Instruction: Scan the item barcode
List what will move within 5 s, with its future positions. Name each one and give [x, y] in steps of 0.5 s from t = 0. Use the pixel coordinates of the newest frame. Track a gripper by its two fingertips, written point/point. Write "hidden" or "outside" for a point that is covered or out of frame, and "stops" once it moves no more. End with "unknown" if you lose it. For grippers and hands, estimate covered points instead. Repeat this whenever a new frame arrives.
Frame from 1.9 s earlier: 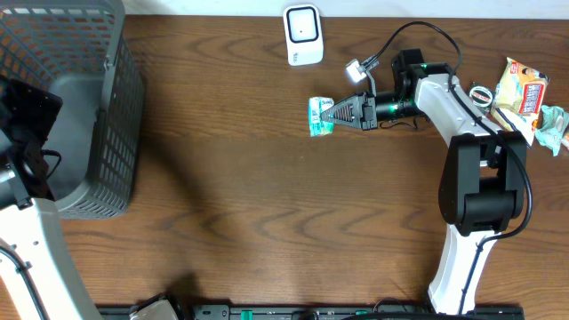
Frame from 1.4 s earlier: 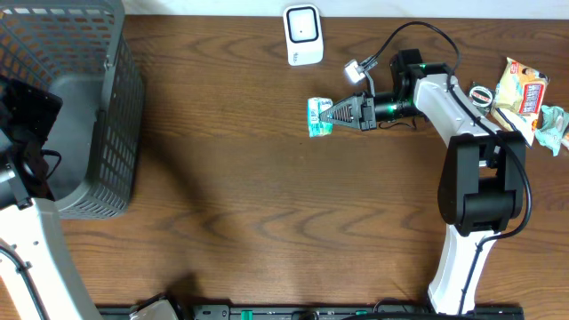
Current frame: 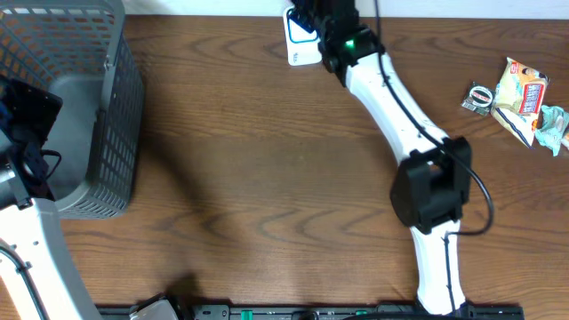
robot's right gripper: outside [303, 12]/[303, 12] [304, 14]/[304, 14] [307, 12]/[307, 12] [413, 3]/[413, 3] [497, 67]/[499, 68] [474, 71]/[516, 81] [431, 77]/[475, 84] [431, 142]/[480, 143] [418, 180]/[463, 184] [413, 171]/[457, 171]

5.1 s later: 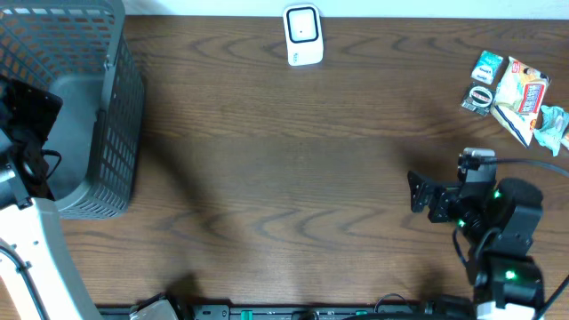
robot's left gripper: [7, 146]/[33, 96] [7, 146]/[33, 96] [7, 146]/[33, 96] [7, 146]/[33, 96] [7, 146]/[33, 96] [7, 146]/[33, 96] [7, 146]/[33, 96] [7, 146]/[33, 96] [7, 146]/[33, 96] [7, 146]/[33, 96] [50, 161]/[88, 121]
robot's right gripper: [410, 173]/[454, 172] [392, 187]/[438, 173] [397, 186]/[446, 173] [406, 185]/[455, 178] [417, 181]/[465, 182] [411, 182]/[460, 181] stops

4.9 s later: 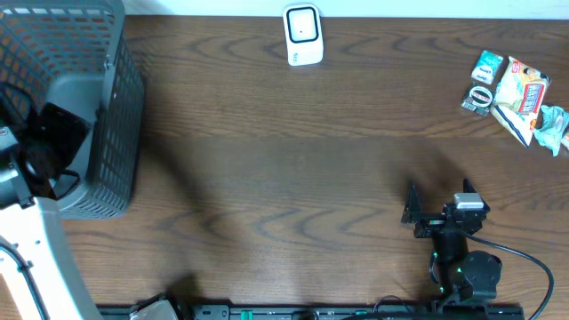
robot's left gripper: [43, 170]/[73, 124] [92, 119]/[146, 104] [107, 160]/[166, 156] [122, 172]/[177, 169] [134, 173]/[185, 171] [137, 172]/[186, 169] [148, 183]/[194, 179] stops

